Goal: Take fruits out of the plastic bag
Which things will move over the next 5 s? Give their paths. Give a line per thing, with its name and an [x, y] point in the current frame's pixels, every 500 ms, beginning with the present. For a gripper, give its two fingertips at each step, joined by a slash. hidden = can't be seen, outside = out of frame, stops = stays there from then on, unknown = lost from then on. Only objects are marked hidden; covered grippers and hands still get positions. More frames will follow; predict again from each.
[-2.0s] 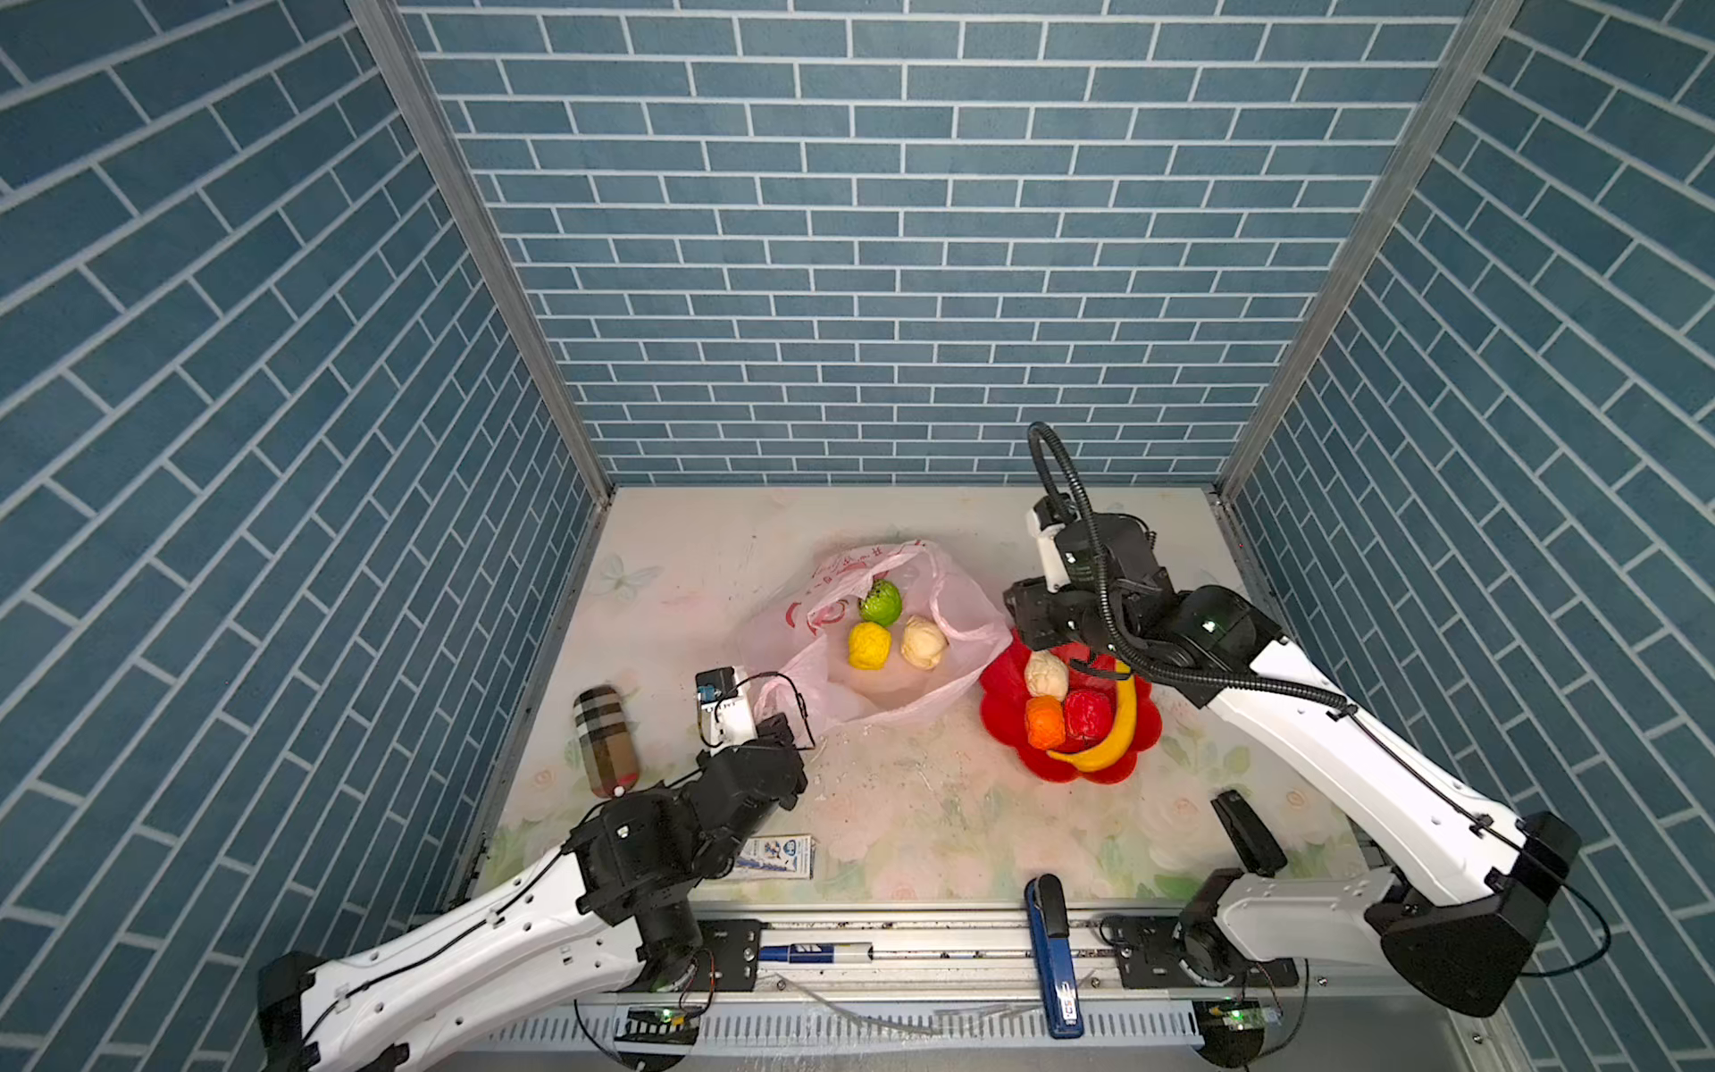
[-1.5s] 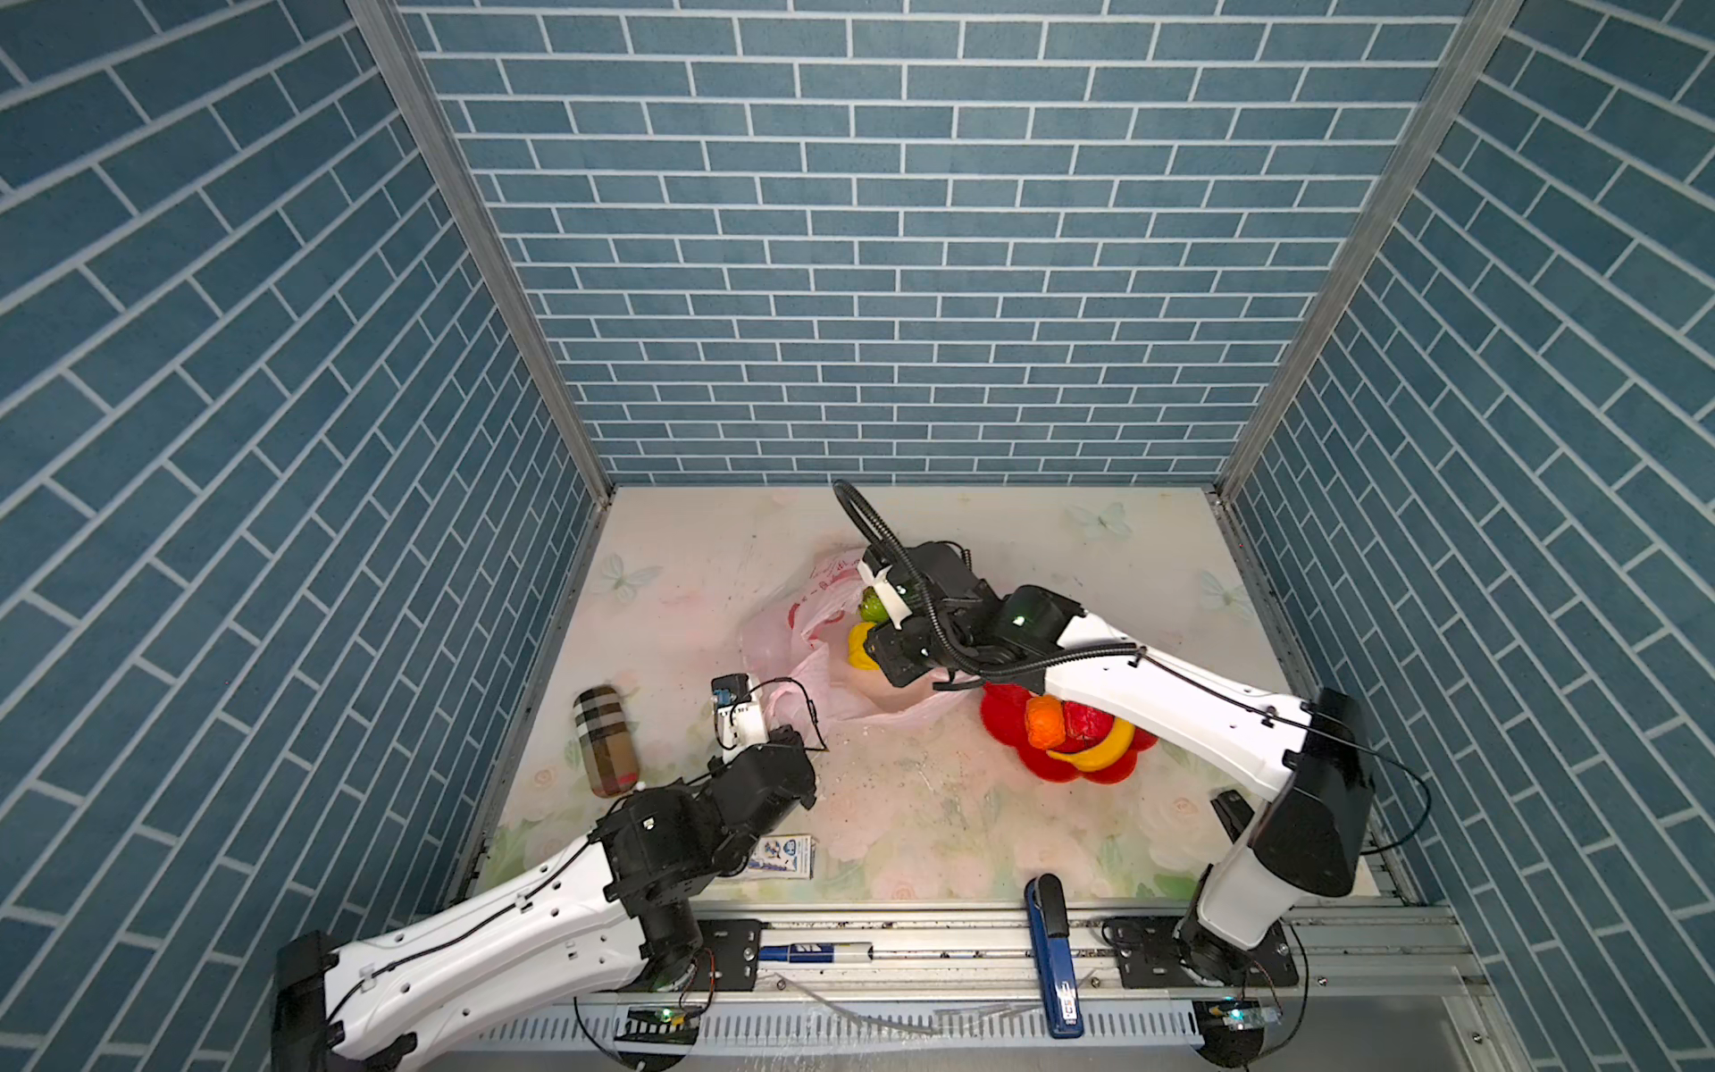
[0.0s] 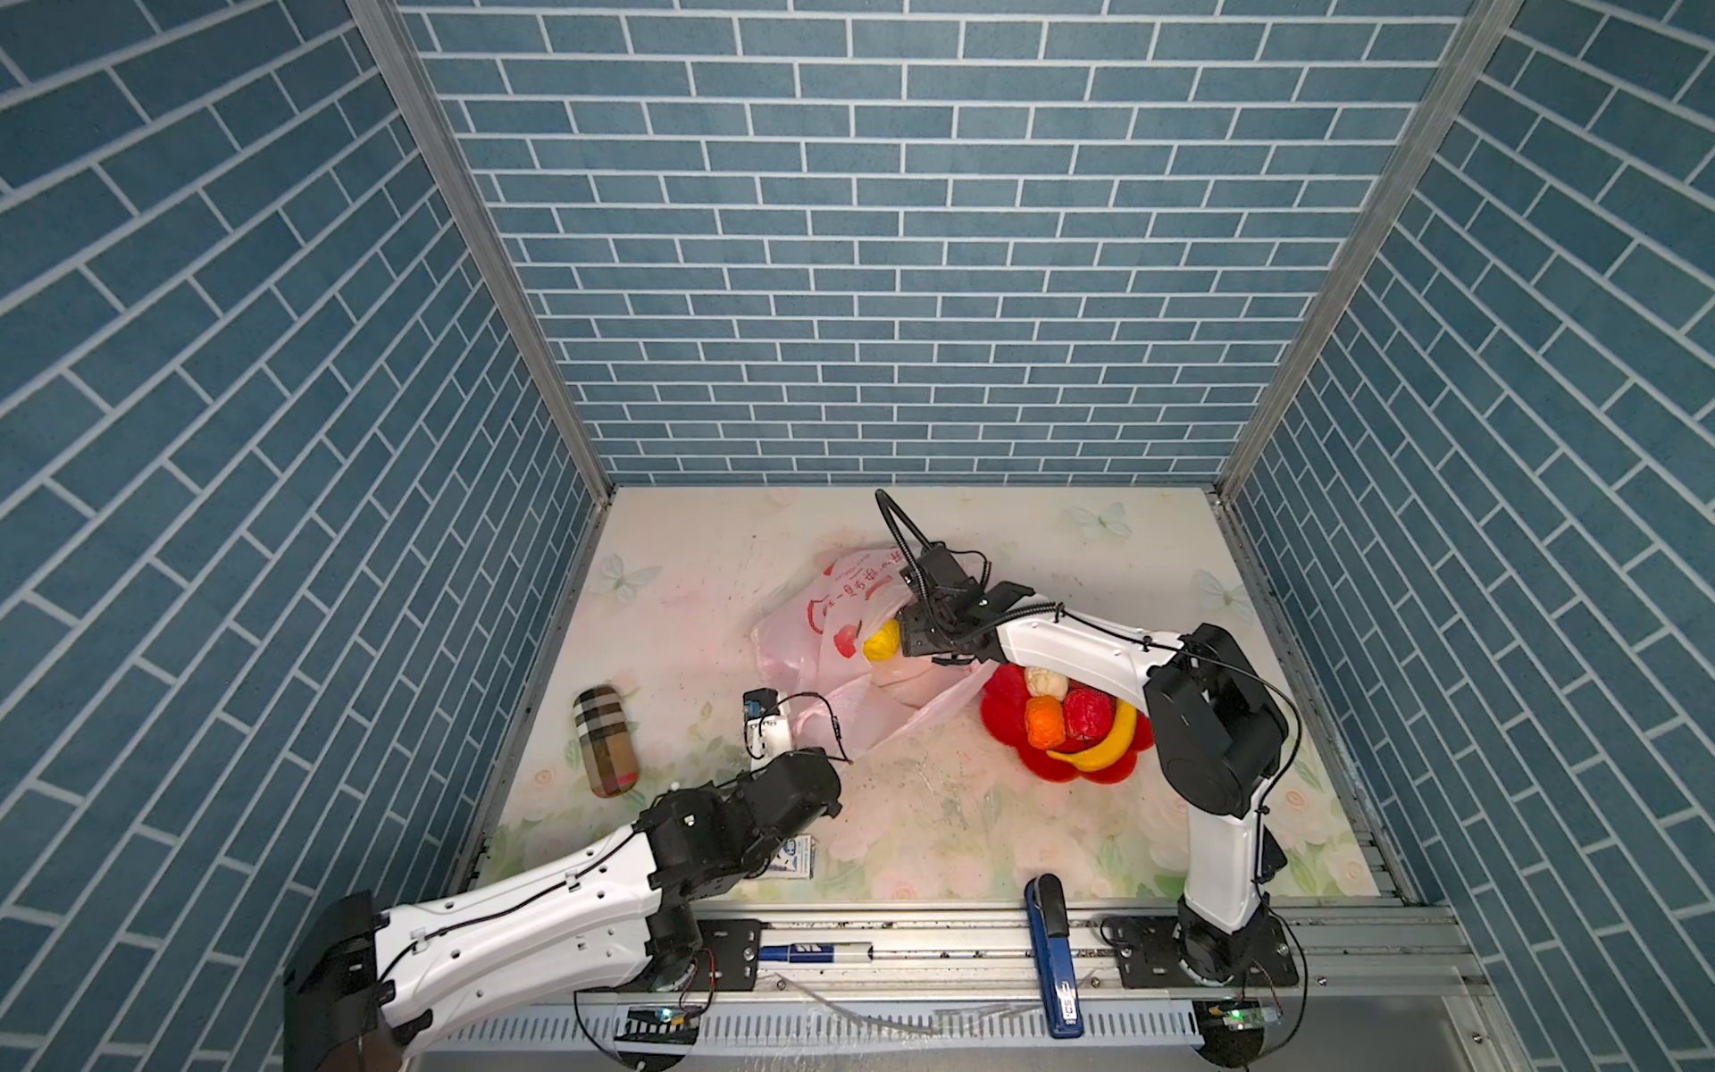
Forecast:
beige round fruit: hidden hidden hidden hidden hidden hidden [935, 632] [1023, 628] [1080, 649] [1089, 662] [1087, 666]
robot's left gripper: [817, 754]/[818, 754] [813, 757]/[814, 757] [812, 761]/[813, 761] [811, 761]/[812, 761] [806, 754]/[807, 754] [801, 734]/[802, 734] stops
robot's right gripper: [906, 630]/[947, 625] [914, 627]/[956, 627] [913, 616]/[954, 619] [914, 613]/[948, 617] [902, 623]/[936, 623] [880, 640]/[913, 633] [905, 633]/[941, 622] [1012, 610]/[1051, 608] [1071, 637]/[1110, 643] [1077, 643]/[1114, 651] [1072, 649]/[1108, 657]

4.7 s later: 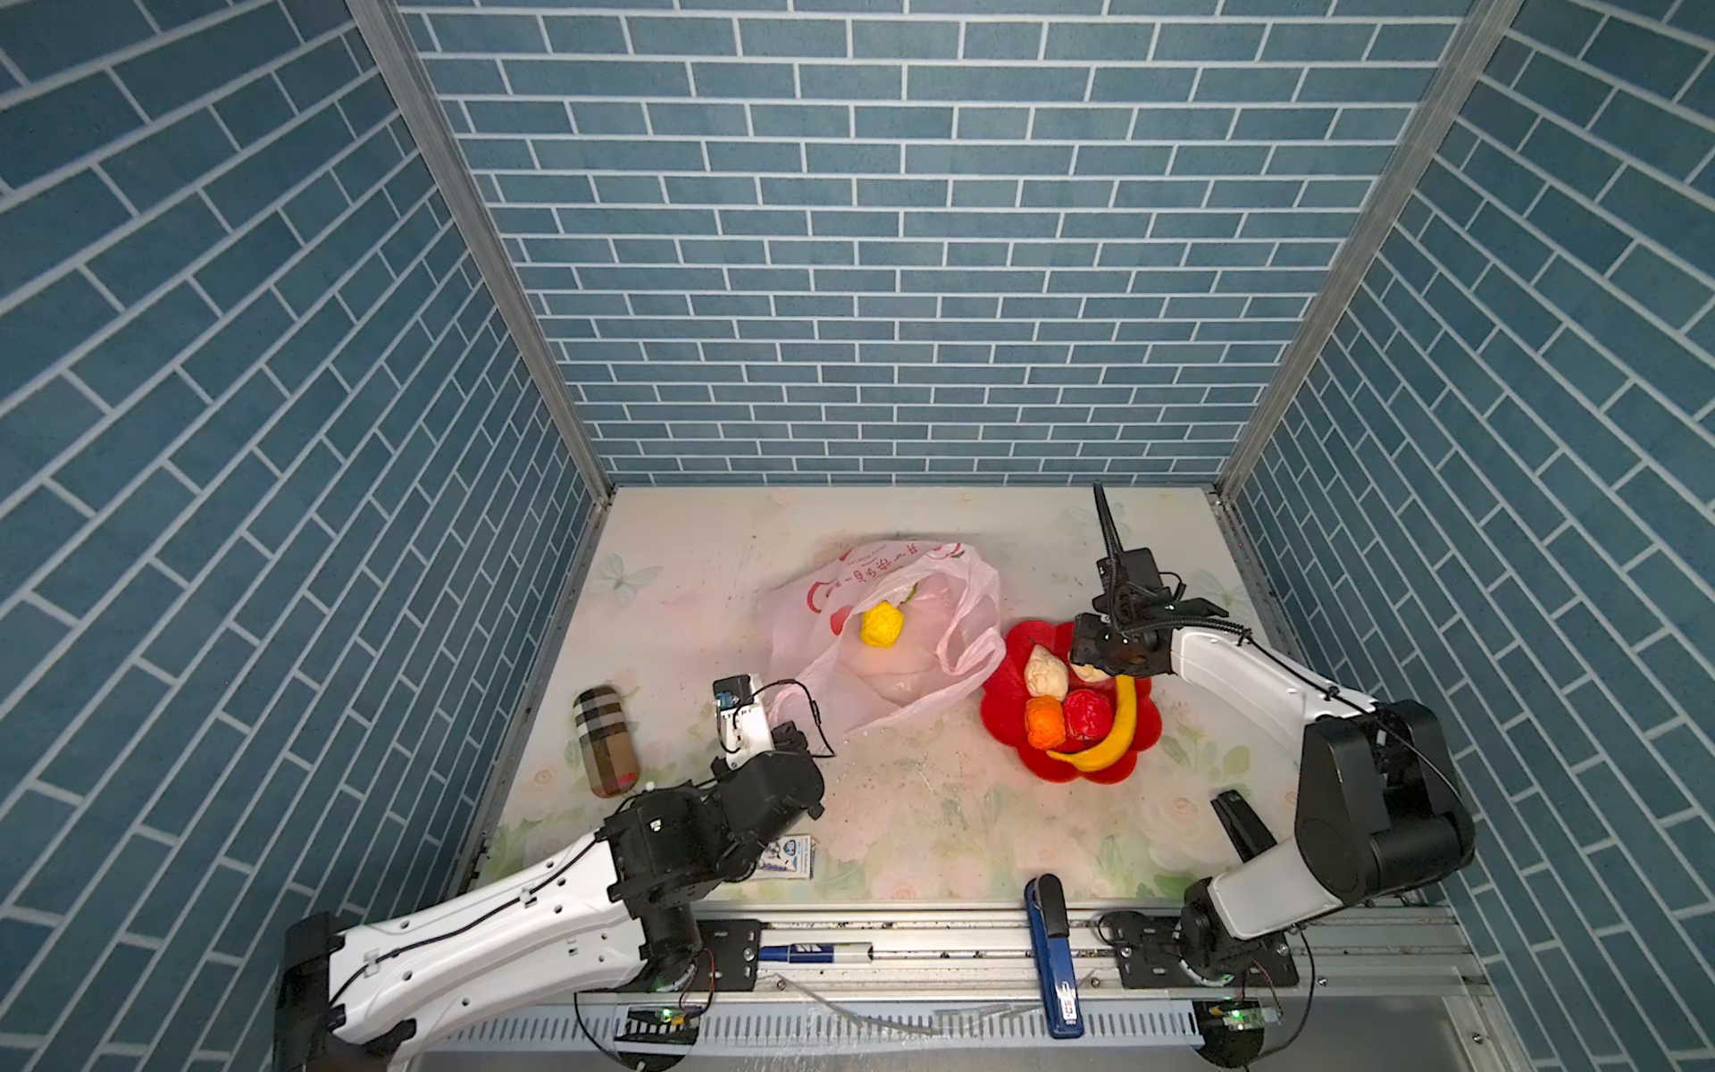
robot's right gripper: [1075, 647]/[1111, 654] [1071, 650]/[1107, 658] [1071, 652]/[1107, 659] [1071, 654]/[1107, 661] [1068, 654]/[1108, 662] [1068, 651]/[1111, 659] [1063, 646]/[1103, 652] [945, 620]/[980, 610] [878, 658]/[913, 646] [865, 631]/[914, 625] [856, 612]/[905, 611]

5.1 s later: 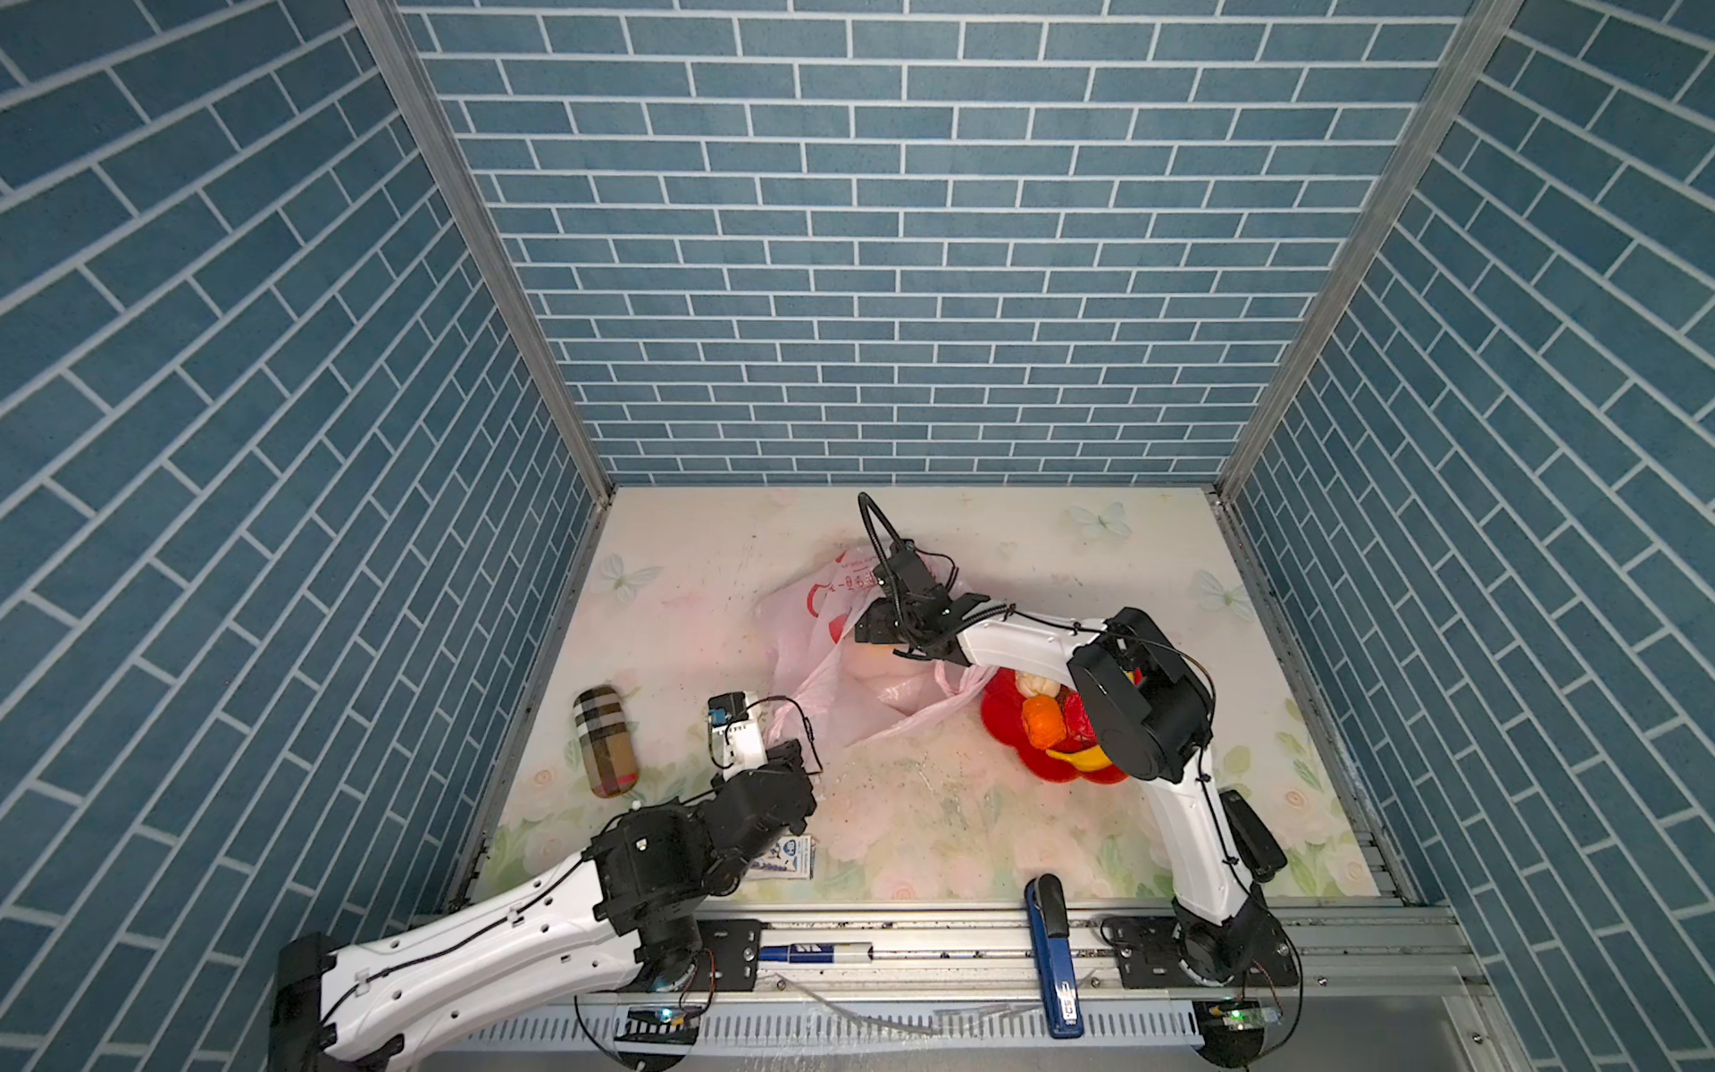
yellow lemon: [874, 630] hidden hidden [868, 651] [883, 655] [924, 649] [994, 639] [1034, 660] [1035, 677] [1025, 689] [1018, 697]
robot's right gripper: [856, 614]/[904, 613] [860, 616]/[900, 616] [863, 622]/[897, 621] [849, 647]/[882, 642] [854, 670]/[886, 660] [900, 649]/[935, 635] [989, 626]/[1027, 618] [1030, 651]/[1068, 647] [1019, 671]/[1056, 666] [1005, 683]/[1040, 678] [997, 687]/[1031, 683]

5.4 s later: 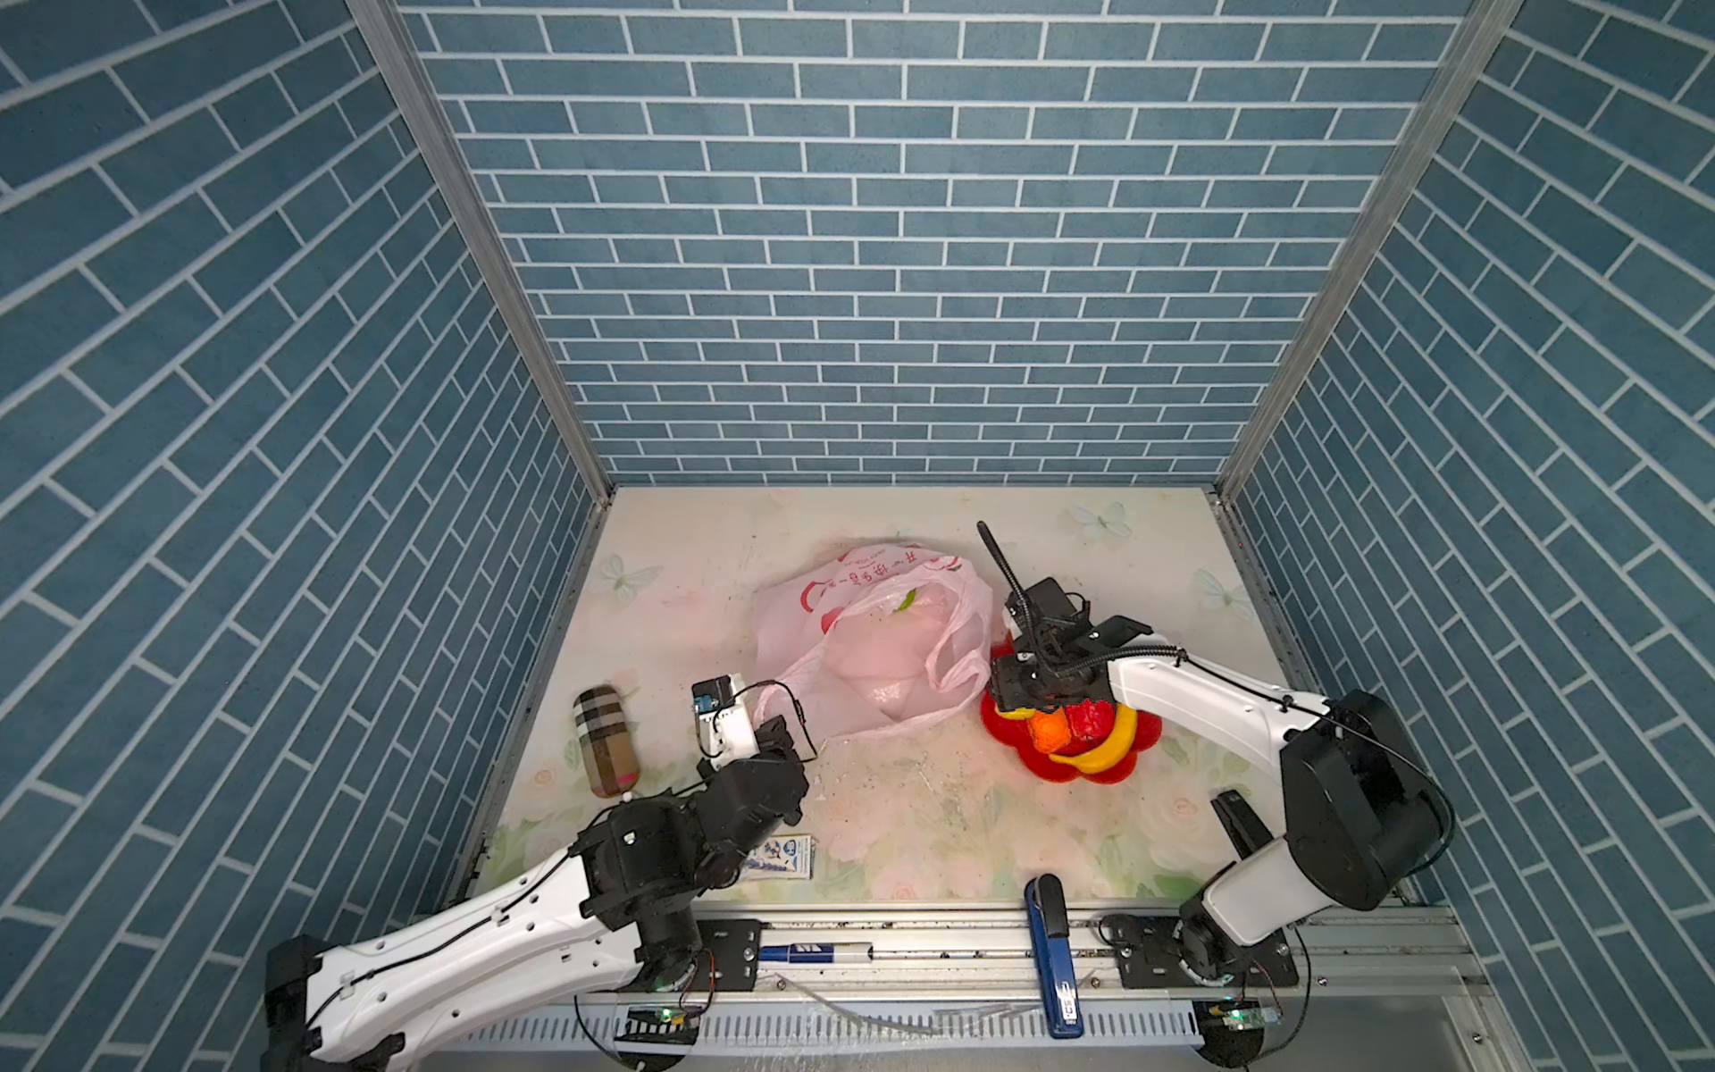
robot's right gripper: [993, 692]/[1030, 687] [988, 695]/[1028, 689] [985, 699]/[1027, 692] [982, 702]/[1027, 694] [985, 704]/[1031, 695] [993, 696]/[1040, 687] [1011, 662]/[1055, 654] [917, 639]/[944, 626] [872, 668]/[891, 656] [859, 682]/[875, 669] [860, 705]/[876, 691]

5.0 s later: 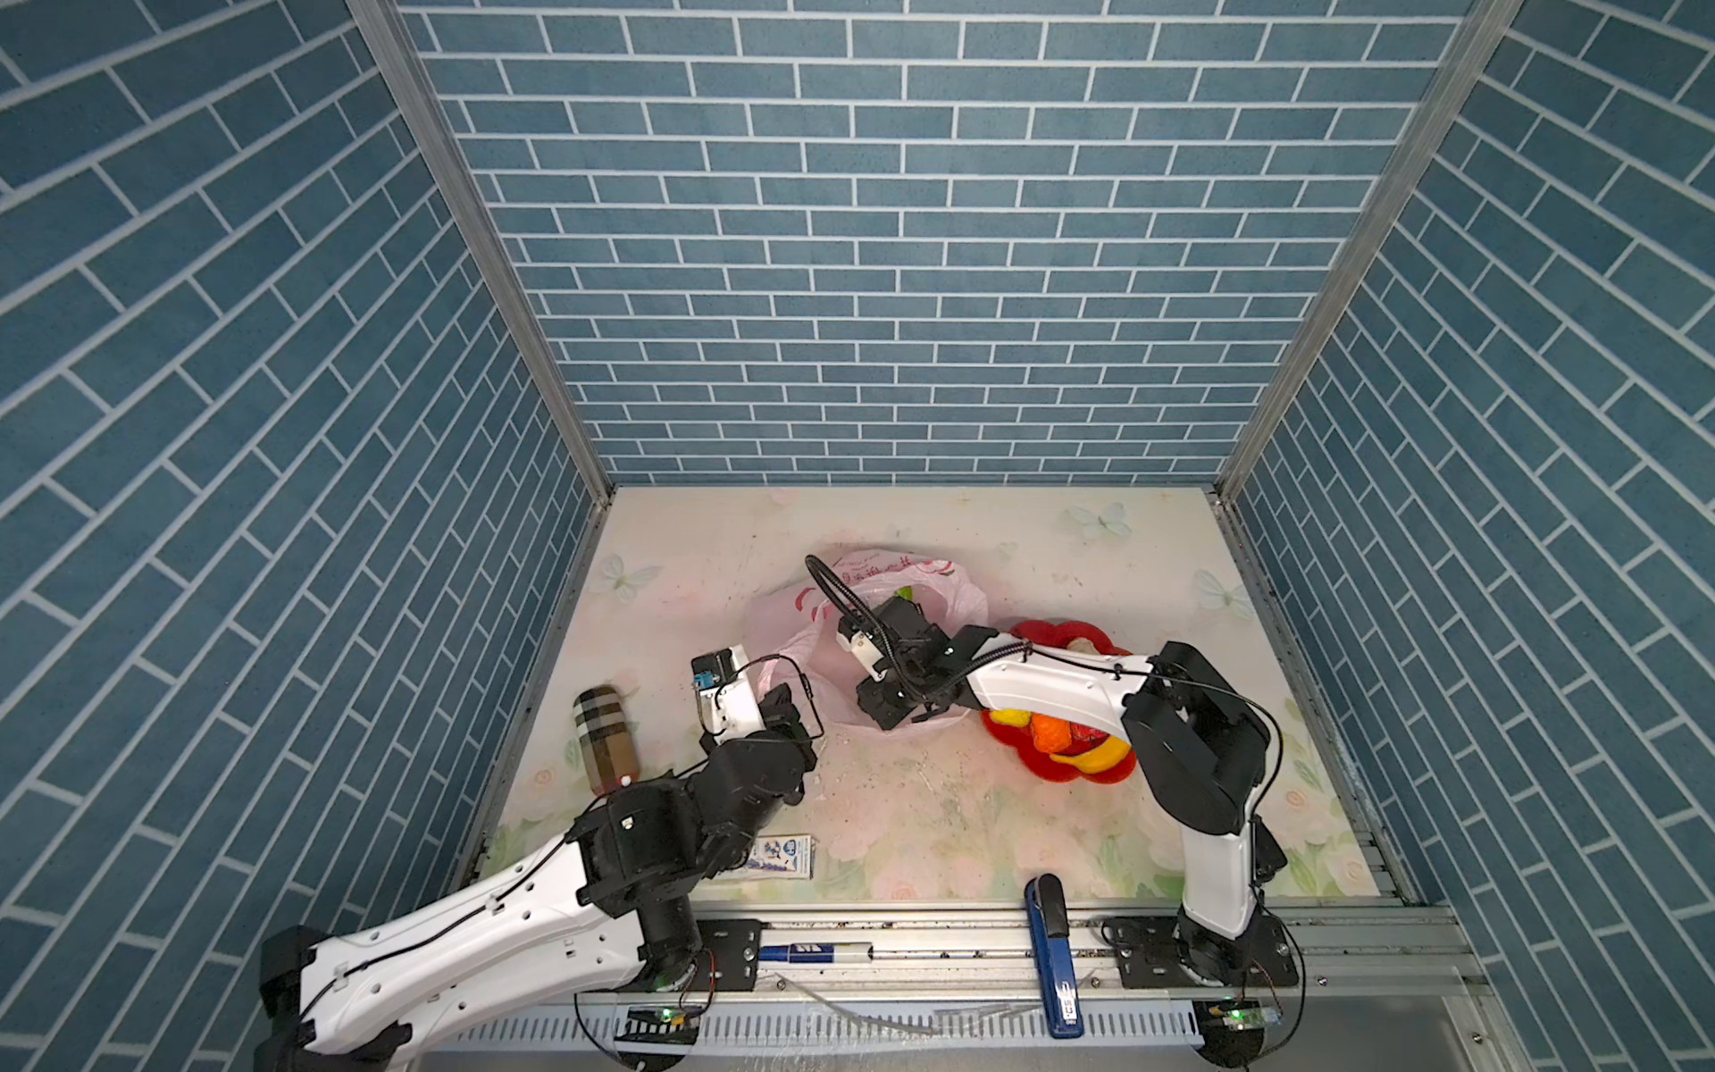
green fruit: [898, 603] hidden [884, 595] [884, 592] hidden hidden hidden hidden hidden [871, 611] [860, 635]
robot's left gripper: [787, 689]/[788, 688] [801, 709]/[802, 709] [809, 726]/[810, 726] [814, 734]/[815, 734] [817, 746]/[818, 746] [829, 756]/[830, 756] [833, 757]/[834, 757] [830, 757]/[831, 757] [817, 740]/[818, 740] [816, 695]/[817, 695] [777, 680]/[779, 680]
robot's right gripper: [860, 705]/[876, 691] [854, 645]/[878, 631] [860, 623]/[898, 610] [866, 610]/[911, 604] [856, 598]/[902, 596] [846, 590]/[890, 592] [846, 575]/[888, 582] [851, 571]/[887, 578] [854, 587]/[889, 592] [840, 627]/[878, 622] [841, 655]/[879, 643]

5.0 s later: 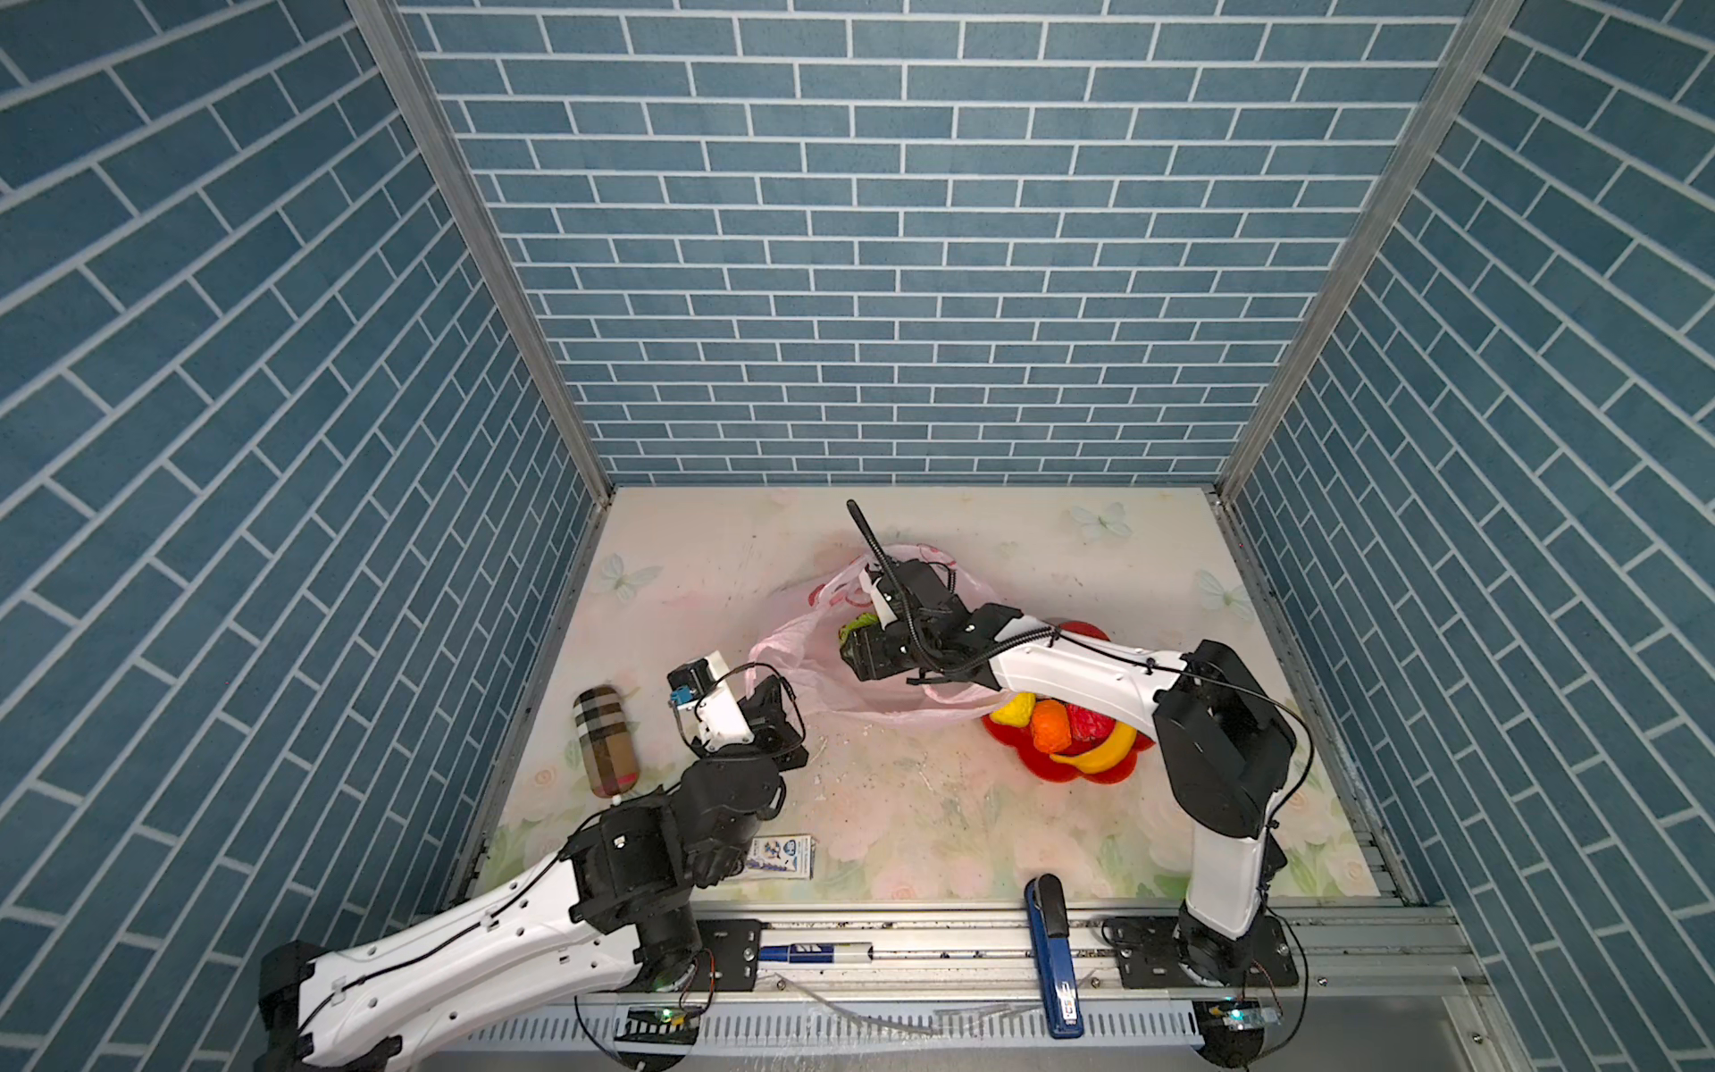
pink plastic bag: [874, 632] [876, 643] [876, 642] [876, 641] [876, 642] [879, 643] [879, 643] [882, 641] [886, 638] [898, 624] [925, 579]
green fruit: [860, 635] [857, 665] [919, 631] [981, 597] [1044, 610] [1069, 662] [1065, 675] [1062, 679] stops
robot's left gripper: [777, 680]/[779, 680] [771, 680]/[772, 680] [770, 682]/[772, 682] [763, 685]/[764, 685] [768, 683]/[769, 683] [778, 685]/[779, 684] [774, 692]/[775, 692] [778, 735]/[779, 735] [779, 725]/[780, 724] [792, 687]/[793, 687] [826, 615]/[828, 615]
robot's right gripper: [841, 655]/[879, 643] [844, 685]/[879, 666] [835, 649]/[870, 627] [904, 577]/[943, 560] [1026, 628]/[1070, 621] [1050, 675]/[1096, 671] [1046, 688]/[1090, 687] [1043, 689]/[1087, 688] [1041, 688]/[1089, 689] stops

